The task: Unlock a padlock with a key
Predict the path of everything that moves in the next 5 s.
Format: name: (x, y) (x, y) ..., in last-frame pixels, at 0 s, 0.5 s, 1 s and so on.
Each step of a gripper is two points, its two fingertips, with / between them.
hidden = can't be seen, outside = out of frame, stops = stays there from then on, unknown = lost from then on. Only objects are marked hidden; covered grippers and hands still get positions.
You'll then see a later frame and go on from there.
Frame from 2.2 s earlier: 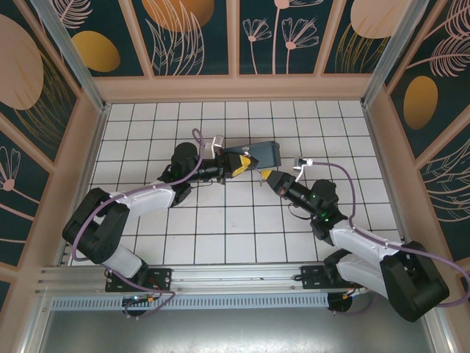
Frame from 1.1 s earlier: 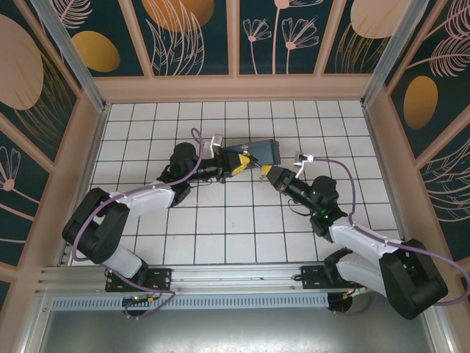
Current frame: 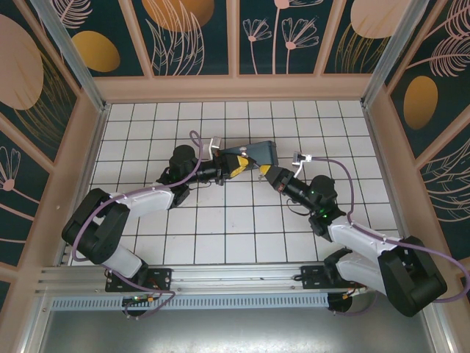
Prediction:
dark blue box with metal hasp: (249, 157) (249, 156) (250, 155) (250, 154) (250, 154) (249, 153) (248, 153) (248, 153) (246, 152) (244, 150) (242, 148)
small black padlock: (249, 161) (249, 160) (249, 159) (250, 158) (250, 158) (249, 158) (248, 158) (248, 158) (246, 157) (244, 154) (243, 153)
robot's left gripper: (248, 163)/(248, 162) (248, 162)/(248, 162) (247, 160)/(247, 160) (247, 160)/(247, 160) (247, 160)/(247, 160) (246, 159)/(246, 159) (245, 159)/(245, 159) (245, 159)/(245, 159) (245, 160)/(245, 159) (244, 158)/(244, 158) (241, 155)/(241, 155)

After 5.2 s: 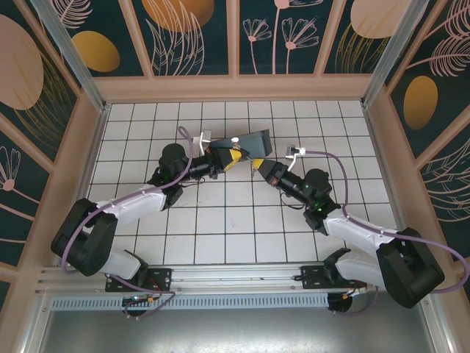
dark blue box with metal hasp: (241, 146) (240, 147) (238, 145) (236, 139) (240, 141) (236, 144) (235, 149) (235, 152) (230, 149) (226, 157) (228, 163)
small black padlock: (242, 152) (242, 152) (240, 152) (238, 148) (242, 154) (238, 157) (237, 161) (236, 162) (233, 158) (228, 164) (231, 168)
small silver keys on ring: (252, 164) (251, 164) (250, 163) (247, 158) (249, 162) (245, 164) (245, 167) (244, 169) (240, 165) (236, 171) (240, 176)
robot's left gripper: (241, 155)/(241, 155) (240, 156)/(240, 155) (239, 156)/(239, 156) (237, 150)/(237, 150) (241, 157)/(241, 157) (240, 161)/(240, 161) (235, 164)/(235, 164) (234, 164)/(234, 164) (231, 159)/(231, 159) (227, 166)/(227, 166) (229, 169)/(229, 168)
robot's right gripper: (254, 161)/(254, 161) (253, 161)/(253, 161) (251, 160)/(251, 160) (247, 154)/(247, 154) (249, 157)/(249, 157) (246, 161)/(246, 161) (245, 164)/(246, 165) (245, 167)/(245, 167) (240, 160)/(240, 160) (256, 165)/(260, 164) (240, 188)/(245, 182)

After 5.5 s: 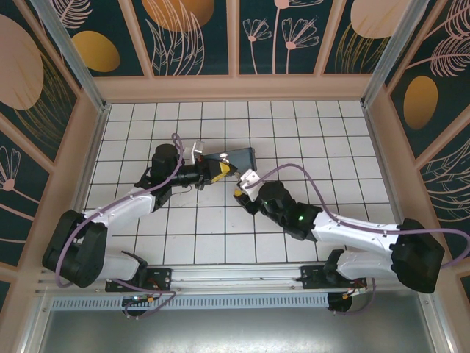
dark blue box with metal hasp: (228, 163) (228, 163) (228, 161) (228, 161) (226, 163) (225, 163) (227, 166) (227, 166) (226, 169) (229, 183) (231, 188)
small black padlock: (231, 168) (230, 168) (230, 167) (230, 167) (228, 169) (228, 170) (228, 171) (228, 171) (230, 173) (235, 179) (236, 181)
small silver keys on ring: (239, 176) (238, 176) (238, 175) (237, 175) (236, 177) (235, 178) (235, 179) (235, 179) (237, 180) (239, 190) (240, 194)
robot's left gripper: (228, 169)/(228, 169) (228, 170)/(228, 169) (228, 167)/(228, 167) (227, 167)/(227, 167) (226, 171)/(226, 171) (226, 172)/(226, 171) (226, 173)/(226, 173) (226, 173)/(226, 173) (226, 172)/(226, 172) (225, 176)/(225, 176) (214, 162)/(219, 159)
robot's right gripper: (236, 189)/(244, 180) (236, 183)/(246, 172) (235, 179)/(244, 170) (233, 178)/(239, 172) (233, 179)/(237, 175) (231, 182)/(237, 175) (232, 178)/(235, 175) (232, 179)/(233, 179) (232, 180)/(232, 179) (237, 189)/(237, 189) (237, 187)/(241, 186)

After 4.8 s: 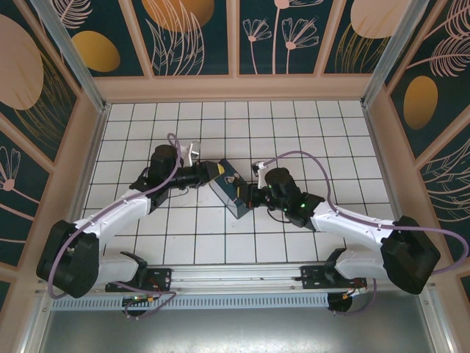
dark blue box with metal hasp: (231, 188) (231, 187) (231, 185) (231, 185) (242, 180) (248, 185) (254, 191) (261, 190) (268, 185) (267, 188) (270, 188)
small black padlock: (236, 182) (235, 179) (233, 177) (232, 178) (241, 174) (250, 180) (258, 186) (267, 186) (273, 179) (273, 182) (277, 182)
small silver keys on ring: (239, 194) (241, 193) (243, 193) (242, 193) (249, 185) (257, 191) (265, 196) (274, 197) (280, 190) (281, 193) (285, 190)
robot's left gripper: (221, 171)/(224, 168) (209, 163)/(216, 161) (208, 158)/(215, 156) (208, 157)/(214, 155) (216, 163)/(222, 162) (217, 152)/(227, 150) (236, 156)/(250, 158) (229, 166)/(241, 167) (232, 156)/(249, 155) (252, 152)/(268, 153) (250, 159)/(262, 160)
robot's right gripper: (237, 189)/(238, 189) (235, 180)/(239, 179) (229, 175)/(236, 172) (230, 179)/(233, 178) (240, 171)/(242, 171) (250, 181)/(251, 181) (255, 187)/(257, 187) (268, 188)/(270, 188) (273, 180)/(275, 180) (272, 182)/(274, 182) (277, 184)/(279, 184)

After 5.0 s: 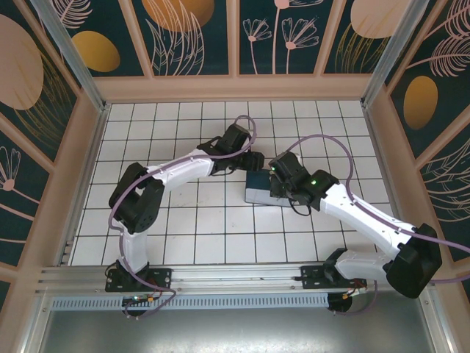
dark blue box with metal hasp: (270, 188) (272, 181) (274, 174) (276, 167) (278, 164) (278, 164) (278, 164) (272, 158) (267, 154) (261, 150) (267, 152)
small black padlock: (277, 182) (279, 175) (281, 169) (284, 162) (288, 156) (316, 161) (306, 189) stops
small silver keys on ring: (285, 190) (286, 183) (287, 176) (289, 170) (293, 164) (317, 165) (302, 196) stops
robot's left gripper: (250, 158)/(262, 160) (243, 173)/(255, 173) (248, 161)/(263, 161) (262, 165)/(272, 166) (266, 163)/(274, 164) (259, 162)/(272, 162) (250, 148)/(263, 149) (261, 160)/(272, 161) (236, 151)/(249, 151) (248, 150)/(262, 151) (238, 137)/(261, 139)
robot's right gripper: (277, 184)/(279, 184) (282, 173)/(283, 173) (283, 165)/(285, 165) (286, 162)/(288, 163) (283, 152)/(285, 153) (317, 156)/(319, 157) (305, 173)/(308, 175) (274, 173)/(274, 173) (247, 166)/(251, 168) (286, 170)/(294, 172) (295, 162)/(309, 167)

